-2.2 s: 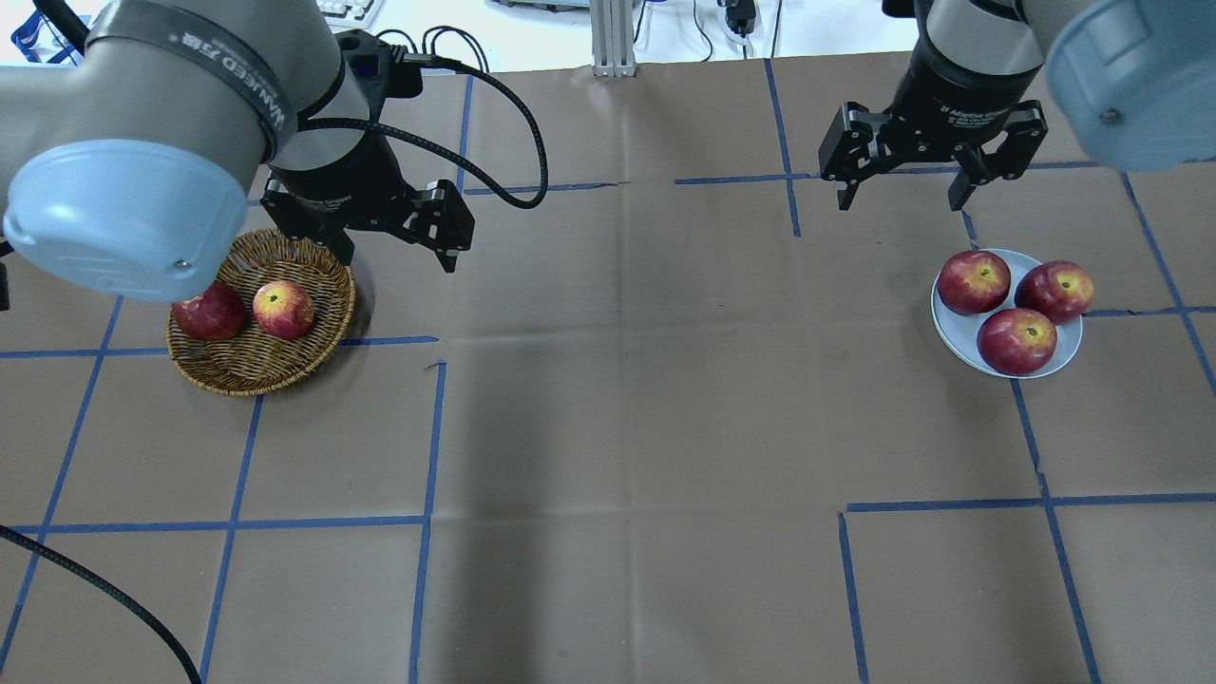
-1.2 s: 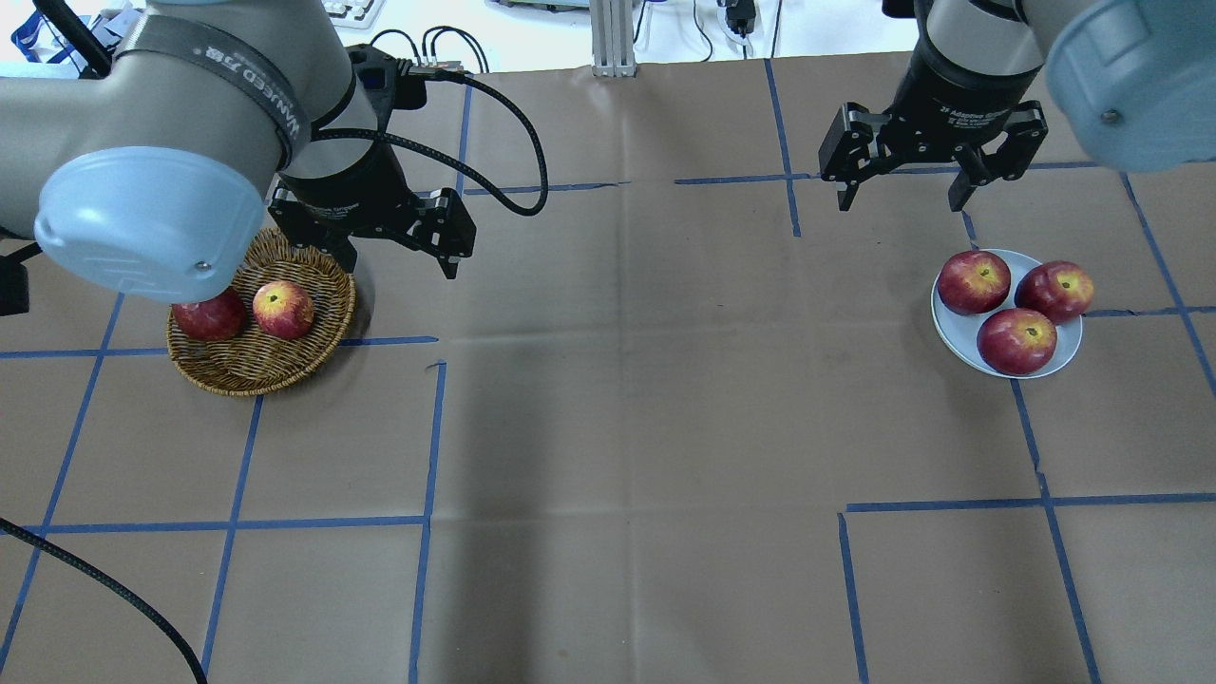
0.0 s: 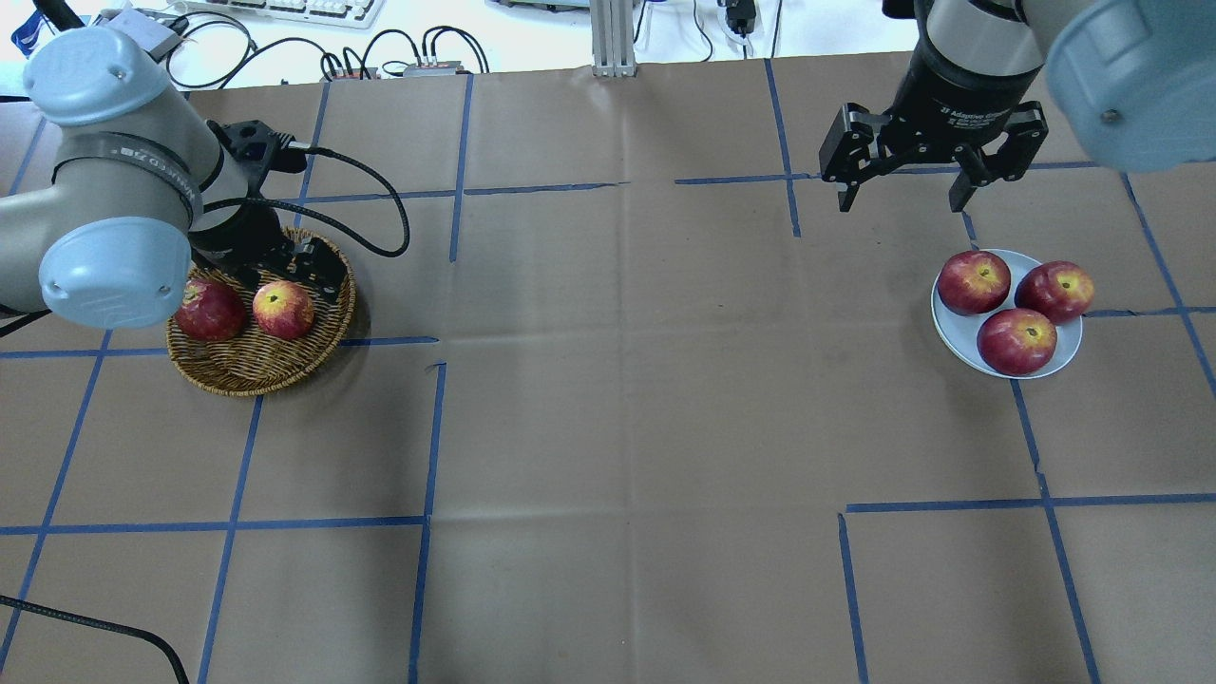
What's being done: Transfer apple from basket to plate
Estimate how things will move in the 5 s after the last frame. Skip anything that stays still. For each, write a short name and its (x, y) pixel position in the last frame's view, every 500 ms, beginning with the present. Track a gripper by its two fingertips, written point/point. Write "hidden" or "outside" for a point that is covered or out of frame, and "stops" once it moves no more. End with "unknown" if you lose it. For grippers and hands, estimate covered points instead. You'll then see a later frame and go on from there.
red-yellow apple: (283, 308) (283, 308) (283, 308) (283, 308) (283, 308) (284, 311) (292, 299) (366, 294) (443, 289) (513, 300) (584, 311)
robot's left gripper: (260, 283)/(333, 294) (251, 283)/(314, 299) (245, 295)/(305, 310) (253, 305)/(311, 319) (256, 301)/(312, 313) (265, 301)/(312, 311) (278, 291)/(319, 298) (356, 284)/(403, 284) (499, 289)/(547, 284) (597, 304)/(642, 299) (607, 315)/(650, 311)

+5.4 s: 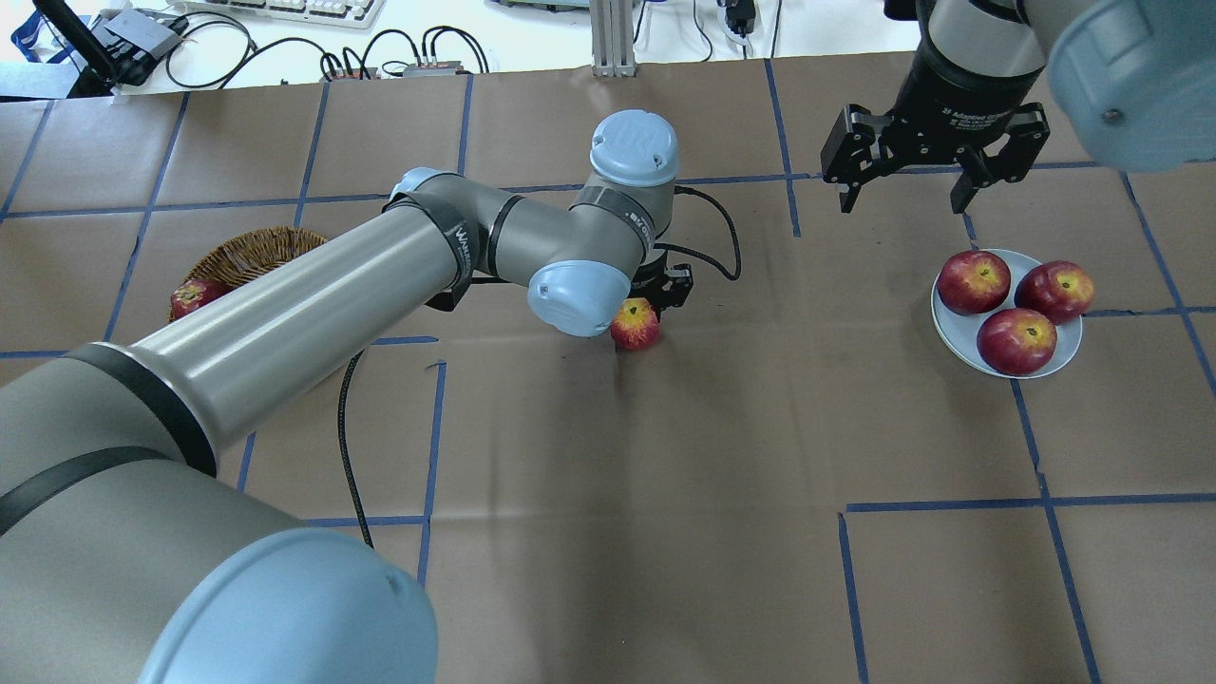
red-yellow apple: (635, 319) (635, 319) (635, 319) (635, 319) (635, 319) (635, 319) (635, 319) (636, 321) (643, 320) (672, 268) (884, 221)
robot's left gripper: (607, 317)/(651, 313) (604, 316)/(654, 312) (582, 263)/(657, 254) (480, 231)/(572, 232) (329, 208)/(429, 213) (274, 222)/(375, 221) (279, 232)/(377, 230) stops
robot's right gripper: (848, 200)/(950, 201) (848, 201)/(950, 201) (848, 201)/(950, 202) (841, 203)/(942, 204) (772, 218)/(862, 221) (649, 247)/(725, 250) (612, 299)/(680, 300) (614, 321)/(679, 322) (621, 316)/(667, 317) (645, 265)/(686, 266) (846, 211)/(894, 207)

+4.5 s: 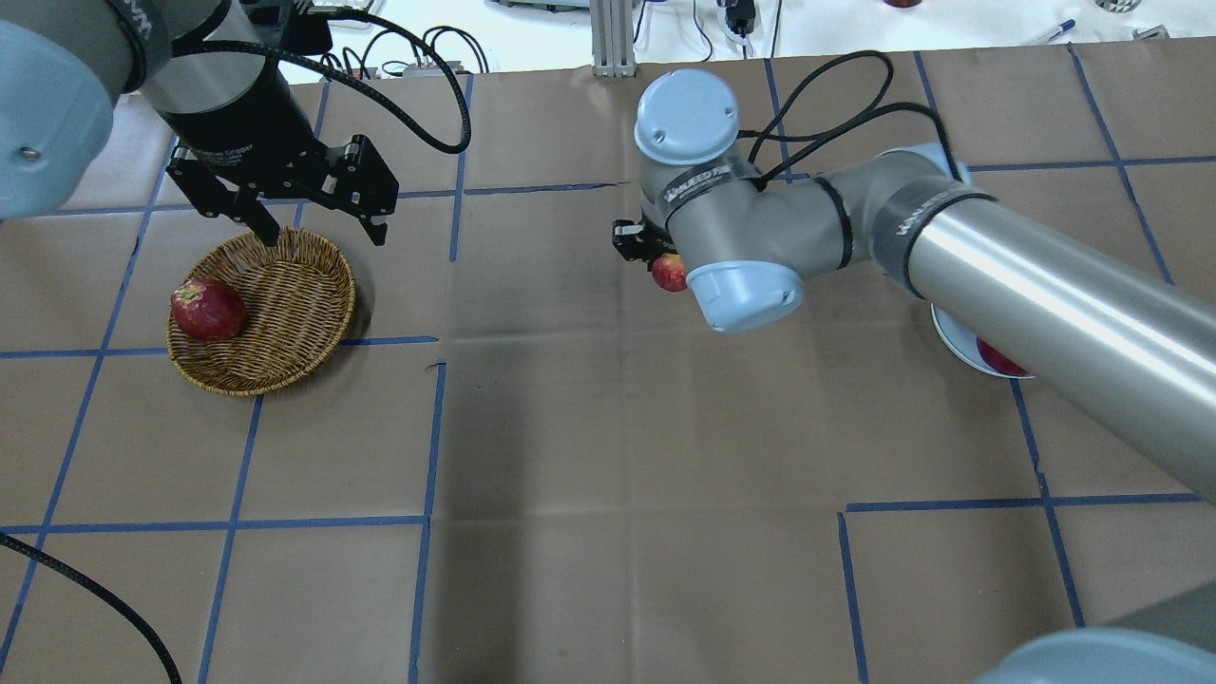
red-yellow apple: (675, 264) (899, 217) (1041, 244) (1082, 275) (1065, 281) (1046, 279) (1038, 277) stops
robot's right gripper: (653, 261)/(694, 261) (861, 211)/(908, 206) (1004, 243)/(1050, 236) (1048, 272)/(1090, 267) (1029, 278)/(1069, 272) (1007, 278)/(1048, 270) (1004, 276)/(1061, 265) (1002, 246)/(1073, 231) (970, 168)/(1051, 152) (889, 160)/(989, 151) (868, 213)/(969, 201)

